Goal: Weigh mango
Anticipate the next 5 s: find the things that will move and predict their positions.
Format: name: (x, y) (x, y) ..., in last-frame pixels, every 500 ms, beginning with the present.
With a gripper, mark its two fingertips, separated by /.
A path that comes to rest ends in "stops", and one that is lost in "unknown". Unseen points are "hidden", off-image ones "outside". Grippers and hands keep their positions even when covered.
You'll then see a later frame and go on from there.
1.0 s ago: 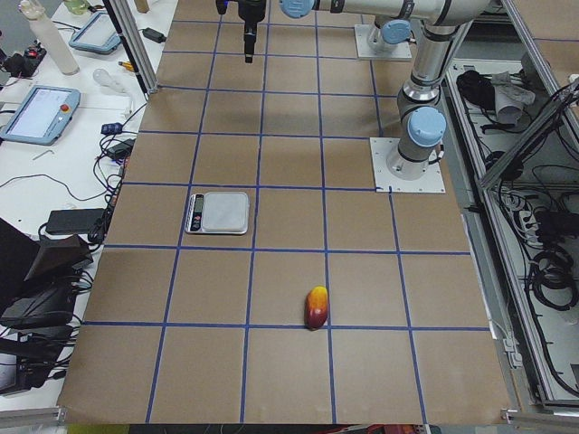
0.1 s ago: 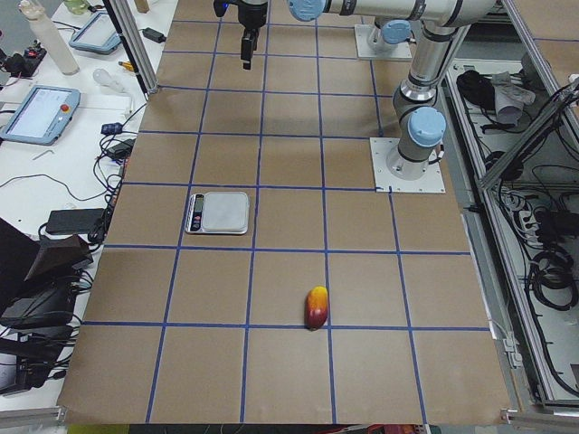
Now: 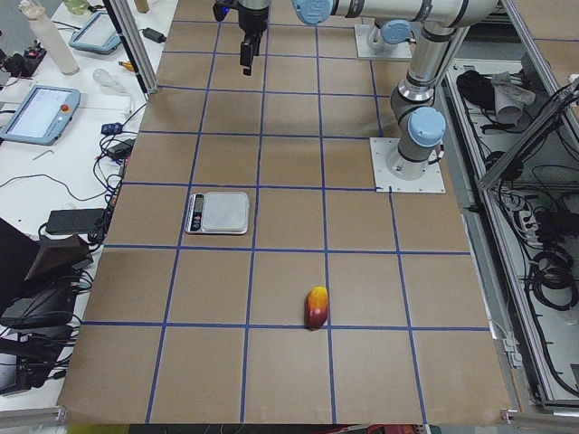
red-yellow mango: (317, 307) (317, 307) (317, 307) (317, 307) (317, 307) (317, 307) (317, 307) (314, 306) (272, 269) (230, 231) (224, 218)
black two-finger gripper: (247, 74)/(257, 54) (256, 126)/(275, 104) (268, 179)/(296, 158) (283, 242)/(315, 233) (295, 291)/(329, 291) (297, 303)/(330, 306) (304, 307)/(328, 310) (302, 306)/(326, 309) (261, 269)/(284, 271) (218, 231)/(242, 232) (213, 219)/(236, 219)

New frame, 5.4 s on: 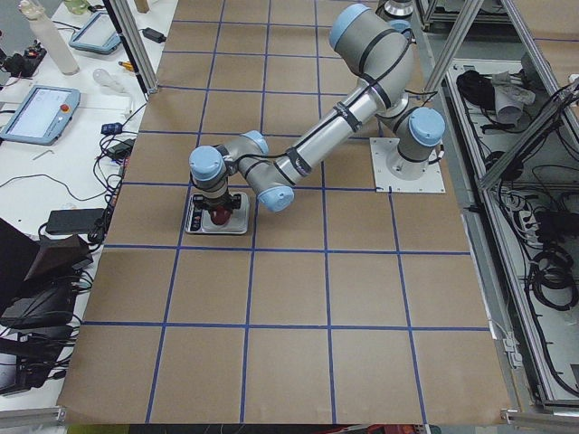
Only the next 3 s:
black two-finger gripper: (209, 210)/(232, 209) (205, 209)/(234, 208) (218, 178)/(247, 169) (233, 142)/(260, 125) (246, 115)/(263, 96) (258, 87)/(266, 68) (267, 67)/(268, 47)

